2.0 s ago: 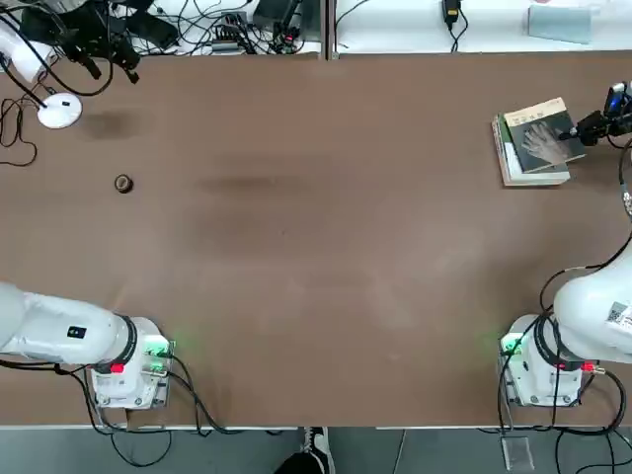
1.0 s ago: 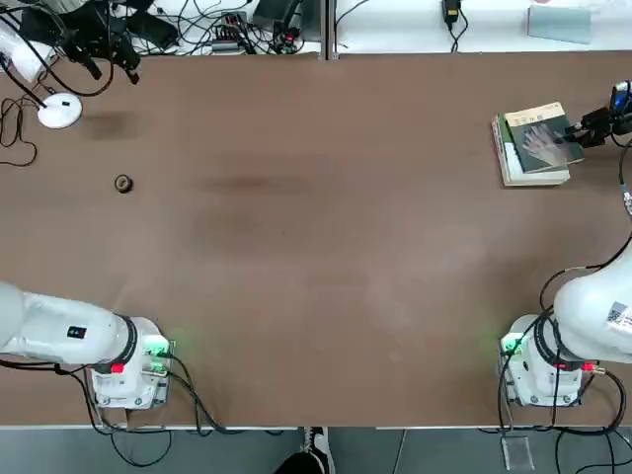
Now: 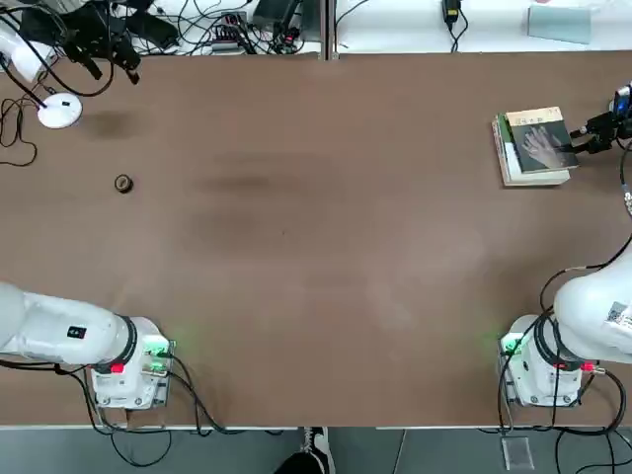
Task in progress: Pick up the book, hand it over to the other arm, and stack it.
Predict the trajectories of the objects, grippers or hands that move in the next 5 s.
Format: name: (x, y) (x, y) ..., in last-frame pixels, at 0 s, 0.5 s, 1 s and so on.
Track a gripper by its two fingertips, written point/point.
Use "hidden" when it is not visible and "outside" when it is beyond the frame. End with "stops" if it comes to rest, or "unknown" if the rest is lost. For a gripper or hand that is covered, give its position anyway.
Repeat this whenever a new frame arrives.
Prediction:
left gripper: (98, 79)/(135, 83) (98, 79)/(136, 83) (98, 79)/(136, 83) (99, 79)/(137, 83) (100, 79)/(137, 83) (101, 78)/(138, 83) (102, 78)/(138, 83) (102, 78)/(138, 83) (101, 77)/(138, 83) (101, 74)/(138, 82) (100, 66)/(138, 74)
right gripper: (570, 135)/(566, 150) (573, 135)/(571, 151) (576, 134)/(576, 152) (579, 130)/(581, 149) (582, 121)/(588, 141) (585, 112)/(594, 133) (580, 100)/(592, 121) (570, 88)/(589, 108) (567, 82)/(591, 98) (569, 76)/(597, 89) (557, 66)/(589, 77)

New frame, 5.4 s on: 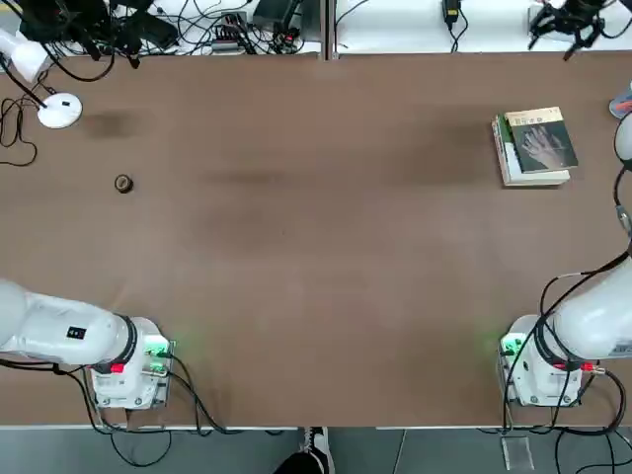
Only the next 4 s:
left gripper: (97, 59)/(135, 67) (92, 51)/(132, 59) (88, 43)/(128, 50) (85, 36)/(126, 43) stops
right gripper: (529, 48)/(565, 59) (542, 34)/(582, 42) (554, 20)/(599, 26) (560, 25)/(605, 31) (558, 32)/(602, 39) (556, 36)/(601, 43) stops

